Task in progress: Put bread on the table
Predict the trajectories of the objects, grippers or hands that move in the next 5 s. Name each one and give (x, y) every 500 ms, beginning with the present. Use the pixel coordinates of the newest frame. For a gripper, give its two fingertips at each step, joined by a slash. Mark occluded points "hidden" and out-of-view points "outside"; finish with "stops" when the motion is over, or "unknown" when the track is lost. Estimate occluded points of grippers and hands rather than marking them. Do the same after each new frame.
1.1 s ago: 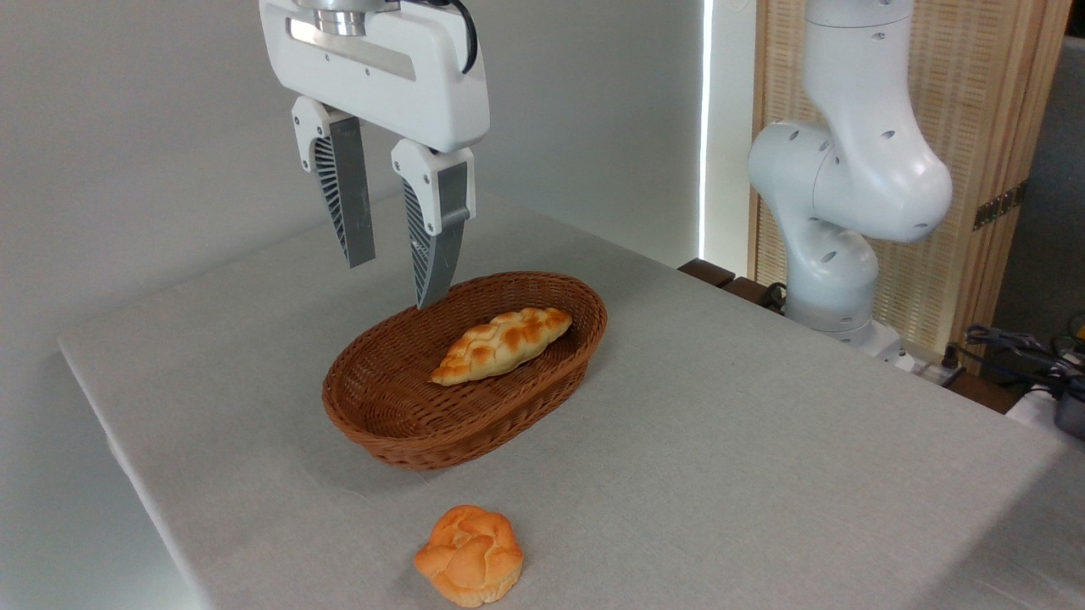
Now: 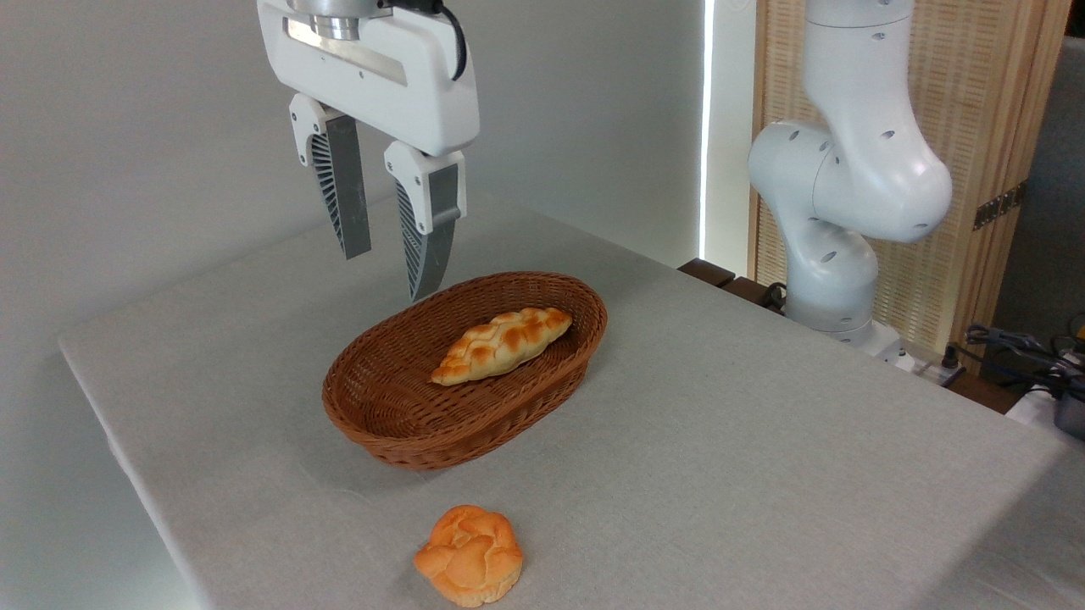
long braided bread: (502, 344) (502, 344) (502, 344) (502, 344) (503, 345) (506, 351) (483, 327) (509, 347) (578, 405) (624, 447) (637, 463)
robot gripper: (356, 254)/(420, 298) (387, 252)/(436, 295) (453, 291)/(500, 332) (478, 311)/(523, 350) (489, 331)/(527, 368) (499, 342)/(523, 366) (478, 318)/(499, 338) (503, 336)/(529, 358) (570, 395)/(599, 419) (575, 404)/(611, 435) (487, 339)/(535, 383)

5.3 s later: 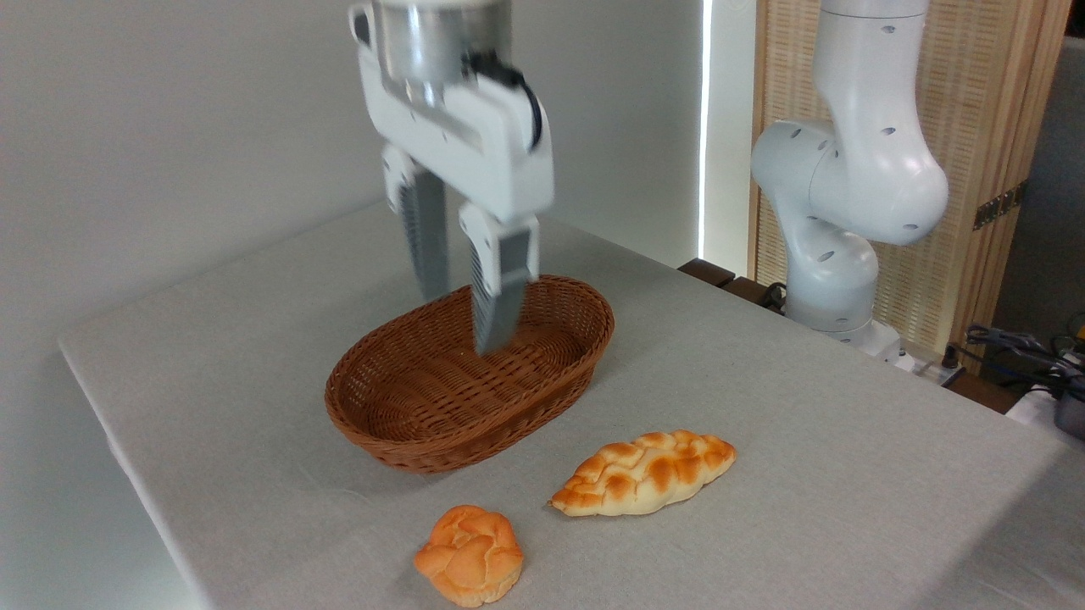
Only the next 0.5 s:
robot gripper: (434, 300)/(490, 352) (397, 270)/(456, 314)

